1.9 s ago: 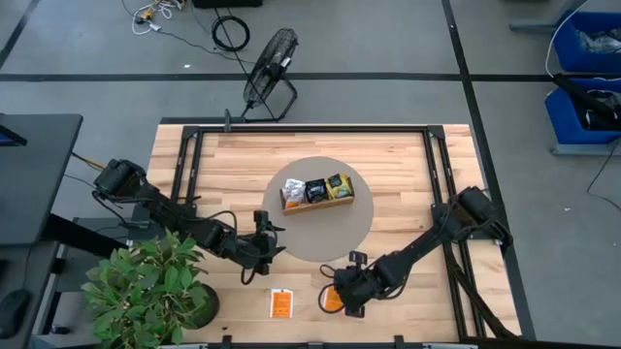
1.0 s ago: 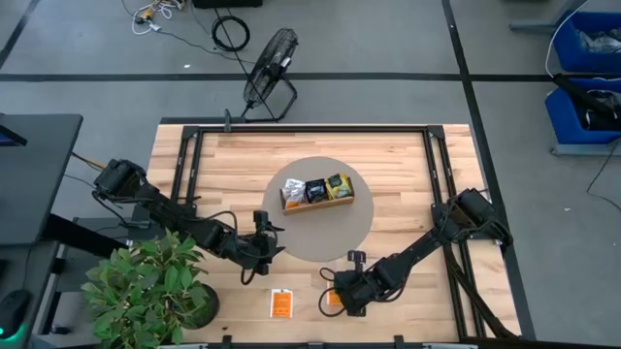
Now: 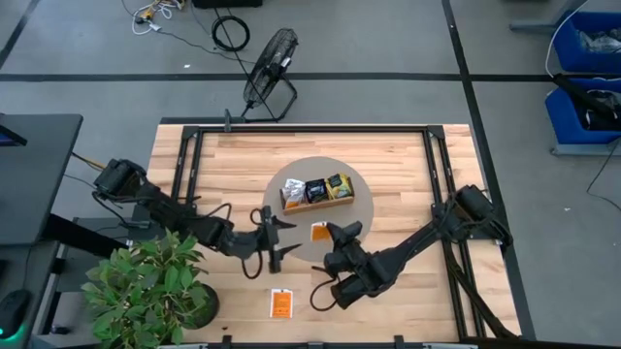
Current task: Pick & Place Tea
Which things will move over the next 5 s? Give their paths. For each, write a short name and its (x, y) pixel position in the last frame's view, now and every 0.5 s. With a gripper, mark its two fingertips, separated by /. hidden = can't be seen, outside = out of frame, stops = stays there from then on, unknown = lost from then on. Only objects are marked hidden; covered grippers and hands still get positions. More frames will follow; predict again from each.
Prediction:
orange and white tea bag: (322, 232) (318, 221) (311, 223) (308, 223) (302, 216) (293, 207) (294, 204) (299, 202) (296, 200) stops
robot's left gripper: (297, 227)/(300, 246) (303, 212)/(309, 229) (307, 211)/(312, 228) (309, 215)/(310, 220) (304, 212)/(304, 212) (288, 201)/(288, 201) (294, 203)/(294, 203) (298, 199)/(298, 199) (296, 194)/(296, 194) stops
robot's right gripper: (328, 224)/(328, 224) (325, 214)/(325, 214) (318, 217)/(318, 217) (316, 216)/(316, 216) (314, 219)/(316, 214) (319, 214)/(325, 203) (317, 214)/(323, 203) stops

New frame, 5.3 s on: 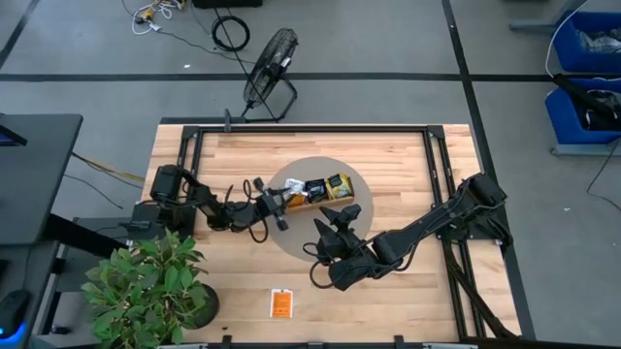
robot's left gripper: (292, 188)/(296, 195) (287, 182)/(292, 188) (288, 184)/(293, 190) (294, 207)/(297, 215) (286, 249)/(284, 257) (281, 260)/(277, 267) (276, 269)/(272, 276) (283, 274)/(278, 281) (286, 289)/(278, 298) stops
robot's right gripper: (315, 218)/(320, 207) (315, 219)/(320, 207) (315, 219)/(320, 207) (319, 217)/(324, 206) (320, 220)/(325, 208) (309, 258)/(308, 244) (308, 280)/(304, 266) (319, 274)/(315, 261) (338, 260)/(337, 247) stops

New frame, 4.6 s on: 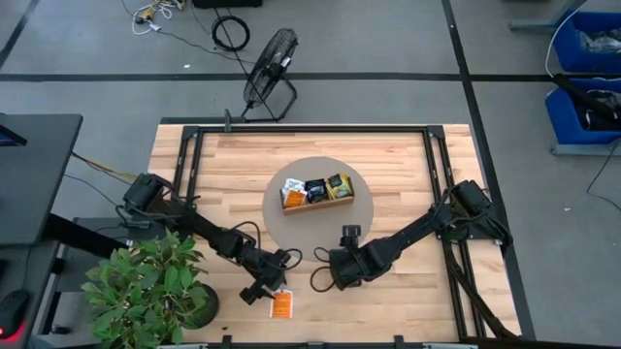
orange and white tea bag: (281, 303) (286, 302) (290, 296) (290, 277) (300, 247) (296, 225) (296, 211) (296, 201) stops
robot's left gripper: (286, 285)/(274, 299) (287, 285)/(278, 296) (285, 284)/(285, 285) (286, 268)/(286, 269) (292, 243)/(292, 243) (288, 219)/(288, 219) (286, 192)/(286, 192) (288, 194)/(288, 194) (285, 192)/(285, 192) (288, 196)/(287, 198) (290, 192)/(287, 199)
robot's right gripper: (340, 257)/(340, 245) (338, 255)/(338, 242) (337, 254)/(337, 241) (338, 253)/(338, 240) (331, 243)/(333, 230) (312, 229)/(315, 216) stops

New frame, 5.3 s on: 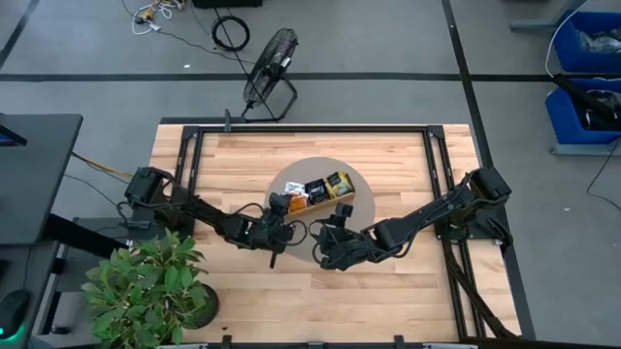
robot's left gripper: (292, 196)/(290, 204) (292, 193)/(289, 202) (293, 193)/(290, 204) (292, 192)/(289, 204) (296, 196)/(292, 208) (298, 196)/(295, 209) (298, 197)/(299, 216) (288, 191)/(293, 213) (270, 195)/(270, 200) (259, 198)/(259, 198) (252, 196)/(252, 196)
robot's right gripper: (313, 234)/(316, 220) (313, 234)/(317, 220) (313, 234)/(317, 220) (313, 234)/(317, 220) (313, 234)/(317, 220) (313, 234)/(317, 221) (314, 233)/(317, 219) (316, 230)/(320, 218) (317, 227)/(320, 218) (317, 223)/(320, 215) (320, 223)/(323, 215)

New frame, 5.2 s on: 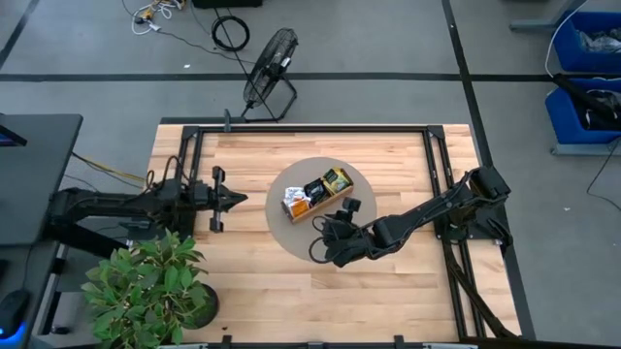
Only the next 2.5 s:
robot's right gripper: (323, 222)/(325, 215) (339, 211)/(343, 204) (358, 196)/(358, 195) (378, 186)/(378, 186) (392, 188)/(392, 188) (389, 195)/(389, 195)

